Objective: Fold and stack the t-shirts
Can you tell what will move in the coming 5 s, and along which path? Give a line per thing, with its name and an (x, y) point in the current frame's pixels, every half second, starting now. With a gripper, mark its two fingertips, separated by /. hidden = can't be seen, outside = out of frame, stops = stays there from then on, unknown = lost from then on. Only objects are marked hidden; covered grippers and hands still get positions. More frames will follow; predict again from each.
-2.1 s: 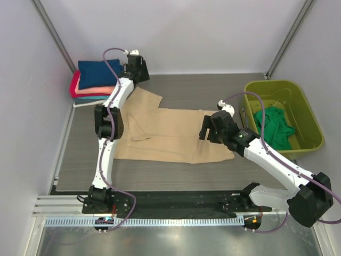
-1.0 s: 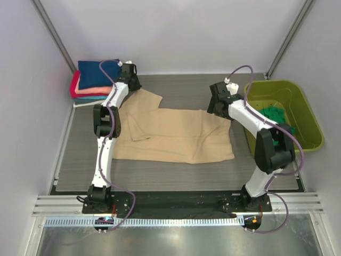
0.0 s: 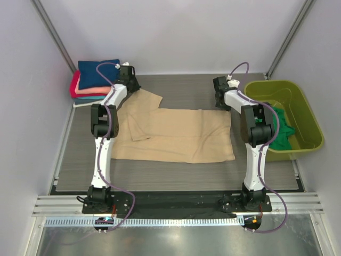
tan t-shirt: (166, 132) (166, 132) (166, 132) (166, 132) (166, 133) (167, 134) (167, 134) (167, 134) (167, 137) (167, 141) (167, 141)
robot's left gripper: (138, 88)/(139, 88) (139, 90)/(139, 90) (137, 89)/(138, 89) (133, 94)/(133, 94) (128, 96)/(129, 96) (119, 96)/(119, 96) (119, 97)/(119, 96) (120, 96)/(120, 96) (115, 105)/(115, 104) (108, 119)/(108, 119) (106, 141)/(114, 134)
robot's right gripper: (223, 108)/(227, 110) (223, 109)/(223, 110) (220, 111)/(220, 111) (221, 114)/(221, 114) (213, 108)/(226, 113) (211, 106)/(221, 110) (217, 110)/(217, 110) (215, 112)/(215, 112) (221, 118)/(221, 118) (224, 131)/(224, 131) (214, 134)/(224, 137)

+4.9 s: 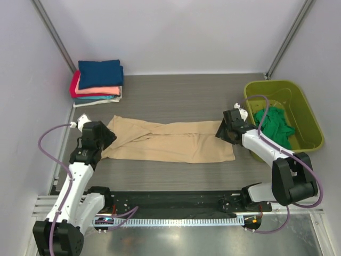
tan t-shirt: (167, 141) (167, 141) (171, 138) (159, 139) (157, 139) (157, 139) (158, 131) (159, 129) stops
robot's left gripper: (105, 140)/(113, 133) (124, 143)/(132, 139) (140, 122)/(147, 118) (166, 98)/(174, 96) (149, 92)/(159, 88) (141, 151)/(151, 148) (138, 159)/(147, 155) (137, 159)/(146, 155) (132, 162)/(140, 158) (134, 172)/(143, 168) (134, 173)/(142, 170)
robot's right gripper: (218, 135)/(226, 139) (201, 129)/(211, 131) (191, 143)/(200, 145) (160, 184)/(172, 182) (180, 135)/(194, 136) (182, 105)/(191, 107) (180, 97)/(182, 97) (180, 98)/(193, 98) (184, 140)/(197, 141) (180, 171)/(192, 170) (176, 173)/(182, 173)

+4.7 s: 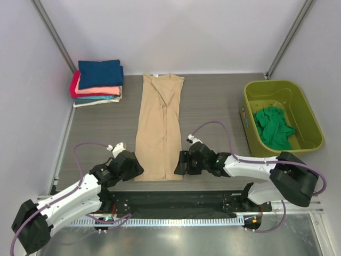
tan t-shirt: (159, 129) (159, 129) (164, 134) (164, 129) (162, 121) (163, 116) stops
robot's left gripper: (134, 173)/(142, 169) (137, 174)/(139, 173) (146, 181)/(147, 181) (151, 171)/(152, 171) (142, 154)/(142, 153) (144, 129)/(145, 129) (145, 121)/(145, 121) (138, 105)/(143, 102) (139, 139)/(146, 135) (138, 146)/(145, 141) (143, 143)/(144, 142)
robot's right gripper: (175, 172)/(185, 172) (179, 174)/(181, 174) (191, 175)/(191, 175) (191, 167)/(191, 167) (186, 138)/(186, 138) (186, 123)/(186, 123) (183, 116)/(183, 116) (184, 93)/(194, 96) (184, 131)/(195, 133) (182, 139)/(190, 140) (185, 142)/(186, 142)

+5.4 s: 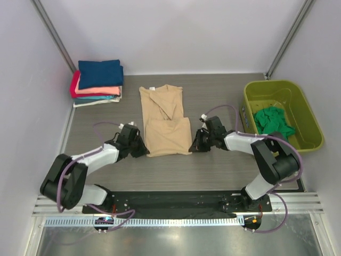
tan t-shirt: (165, 121) (169, 141) (166, 133) (165, 128) (163, 122) (163, 122) (175, 123) (181, 125) (181, 125) (186, 128) (192, 151)
robot's left gripper: (149, 152)/(149, 152) (147, 167)/(148, 167) (141, 146)/(141, 146) (138, 122)/(139, 122) (140, 106)/(149, 100) (134, 130)/(143, 124) (156, 139)/(162, 135) (199, 151)/(209, 147) (157, 127)/(166, 123) (163, 134)/(170, 131) (190, 184)/(199, 182)
robot's right gripper: (190, 151)/(190, 151) (201, 165)/(201, 165) (198, 141)/(198, 141) (195, 125)/(195, 125) (188, 106)/(203, 110) (189, 130)/(204, 134) (199, 130)/(215, 135) (215, 126)/(232, 132) (202, 132)/(217, 138) (196, 120)/(209, 125) (183, 106)/(196, 108)

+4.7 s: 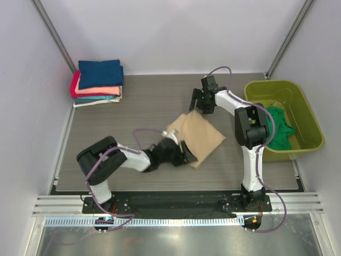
tan t-shirt: (194, 139) (190, 161) (190, 162) (190, 162) (190, 162) (188, 159) (169, 142) (140, 115) (118, 89) (106, 74) (101, 65)
robot's left gripper: (189, 162)/(196, 159) (189, 171)/(201, 169) (154, 140)/(169, 138) (168, 135)/(180, 134) (167, 135)/(177, 132) (185, 143)/(189, 143) (170, 133)/(170, 133) (137, 97)/(138, 97) (117, 67)/(118, 67) (101, 51)/(101, 51) (95, 43)/(95, 42)
robot's right gripper: (190, 110)/(203, 114) (179, 108)/(192, 108) (207, 98)/(225, 101) (217, 115)/(237, 119) (217, 117)/(237, 121) (217, 122)/(237, 126) (218, 123)/(238, 127) (213, 123)/(232, 126) (208, 124)/(226, 127) (206, 124)/(224, 128) (204, 125)/(222, 129)

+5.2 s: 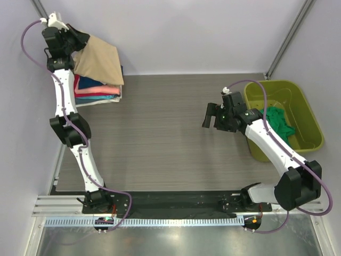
tan t-shirt: (99, 61) (97, 65) (98, 73) (98, 74) (97, 74) (97, 74) (96, 73) (95, 72) (95, 76) (96, 76) (98, 79)
robot's left gripper: (87, 35)/(88, 34) (83, 45)/(84, 45) (69, 70)/(80, 59) (63, 72)/(73, 60) (80, 90)/(86, 81) (82, 84)/(82, 84) (76, 82)/(76, 82) (70, 75)/(70, 74) (72, 81)/(77, 70) (97, 67)/(102, 60) (89, 65)/(96, 55)
robot's right gripper: (203, 125)/(221, 129) (202, 126)/(219, 129) (197, 128)/(214, 131) (189, 133)/(206, 135) (191, 136)/(207, 138) (191, 136)/(208, 138) (192, 138)/(209, 140) (194, 140)/(210, 142) (194, 141)/(210, 143) (195, 144)/(211, 146) (196, 145)/(212, 147)

